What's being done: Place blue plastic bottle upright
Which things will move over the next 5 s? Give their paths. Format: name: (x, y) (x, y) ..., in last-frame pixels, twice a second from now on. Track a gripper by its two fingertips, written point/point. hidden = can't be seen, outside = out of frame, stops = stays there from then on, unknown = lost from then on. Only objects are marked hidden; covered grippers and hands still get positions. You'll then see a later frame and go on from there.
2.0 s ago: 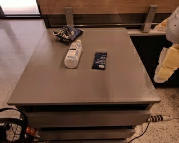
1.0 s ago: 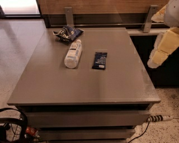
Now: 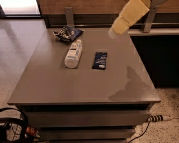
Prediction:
robot gripper: (111, 36)/(131, 8) (106, 33)/(130, 11) (95, 31)/(126, 15) (82, 30)/(121, 21) (70, 34)/(114, 27) (65, 38)/(107, 39) (63, 42)/(103, 47) (61, 42)/(102, 46) (56, 42)/(97, 43) (55, 45)/(93, 46) (53, 47)/(90, 48)

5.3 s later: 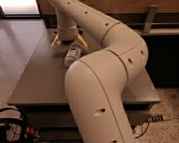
clear plastic bottle with blue and white label: (74, 54) (74, 54) (74, 54) (74, 54) (74, 54) (74, 54) (73, 54) (73, 54) (73, 53) (76, 53) (82, 50)
robot gripper: (52, 49)/(87, 49) (52, 49)/(87, 50) (53, 48)/(88, 51) (55, 48)/(91, 51) (56, 49)/(93, 51) (59, 52)/(92, 52) (63, 53)/(86, 54) (67, 53)/(82, 54) (67, 53)/(82, 54) (69, 52)/(85, 53) (75, 49)/(91, 50)

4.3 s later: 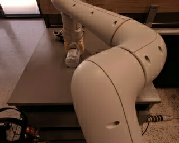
clear plastic bottle with blue and white label: (74, 53) (80, 51) (87, 44) (95, 34) (95, 28) (92, 24) (89, 22) (85, 21) (84, 21) (83, 20) (82, 17)
robot gripper: (67, 53)/(83, 54) (73, 50)/(89, 51) (79, 43)/(96, 42) (85, 33)/(103, 31) (85, 27)/(102, 23) (82, 24)/(96, 18) (79, 22)/(91, 16) (76, 22)/(87, 15) (75, 22)/(85, 15) (74, 21)/(85, 14) (74, 18)/(83, 10)

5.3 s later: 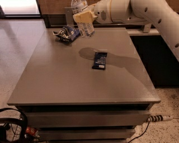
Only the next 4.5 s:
clear plastic bottle with blue and white label: (82, 17) (81, 19) (79, 23) (76, 27) (75, 32) (74, 36) (74, 39) (72, 40) (71, 41) (70, 41)
robot gripper: (74, 19)/(83, 10) (74, 22)/(83, 13) (72, 27)/(80, 18) (69, 32)/(77, 23) (68, 36)/(76, 27) (67, 40)/(76, 31) (67, 42)/(75, 34) (66, 43)/(74, 35) (64, 44)/(72, 35) (63, 44)/(72, 36)

